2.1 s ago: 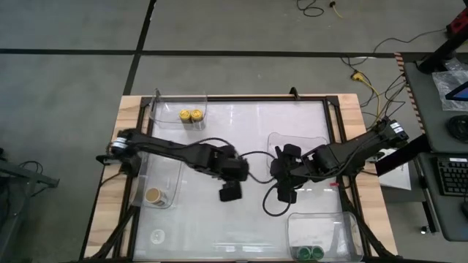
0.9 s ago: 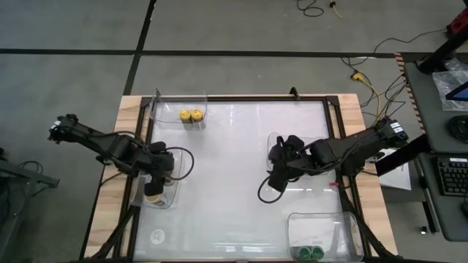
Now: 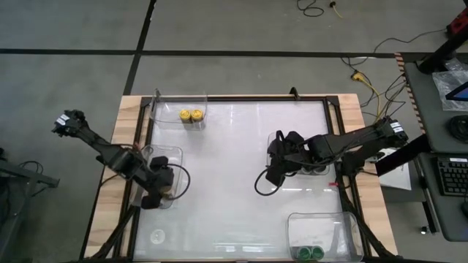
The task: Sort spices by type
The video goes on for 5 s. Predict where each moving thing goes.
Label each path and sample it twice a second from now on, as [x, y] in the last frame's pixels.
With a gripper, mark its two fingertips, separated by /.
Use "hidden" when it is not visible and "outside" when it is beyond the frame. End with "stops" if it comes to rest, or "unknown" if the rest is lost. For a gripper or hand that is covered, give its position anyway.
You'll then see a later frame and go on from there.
spice jar with tan lid: [166, 191] [167, 194] [167, 197] [168, 199] stops
robot's left gripper: [171, 183]/[168, 196] [172, 187]/[170, 199] [172, 189]/[170, 201] [174, 193]/[171, 205] [172, 194]/[169, 208] [172, 196]/[168, 211] [172, 192]/[168, 210] [182, 163]/[183, 182] [169, 138]/[176, 154] [150, 138]/[160, 151] [142, 139]/[153, 150]

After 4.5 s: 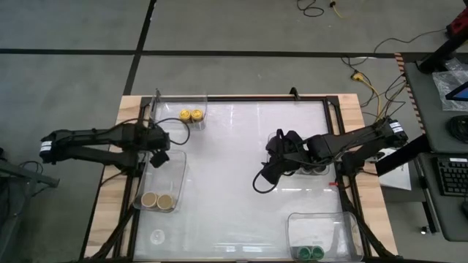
robot's left gripper: [150, 138]/[160, 151] [142, 139]/[153, 150] [139, 140]/[150, 150] [140, 138]/[153, 148] [156, 128]/[167, 138] [190, 139]/[191, 145] [193, 141]/[193, 142] [198, 142]/[199, 144] [218, 142]/[218, 145] [199, 134]/[199, 137] [191, 136]/[191, 139]
robot's right gripper: [262, 163]/[272, 147] [262, 162]/[272, 147] [262, 164]/[272, 149] [261, 164]/[272, 149] [256, 164]/[266, 149] [235, 170]/[241, 155] [236, 157]/[236, 157] [273, 144]/[273, 144] [287, 137]/[287, 137] [290, 147]/[290, 147] [291, 153]/[291, 153]

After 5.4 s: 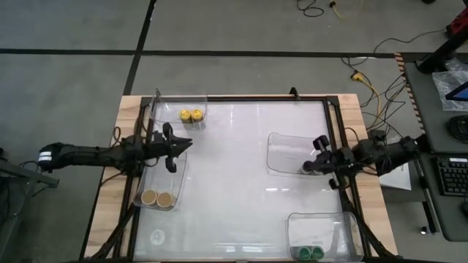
robot's left gripper: [193, 141]/[193, 143] [184, 142]/[185, 144] [186, 151]/[186, 153] stops
robot's right gripper: [307, 165]/[307, 165] [308, 171]/[308, 171] [302, 167]/[302, 167] [298, 172]/[298, 172] stops

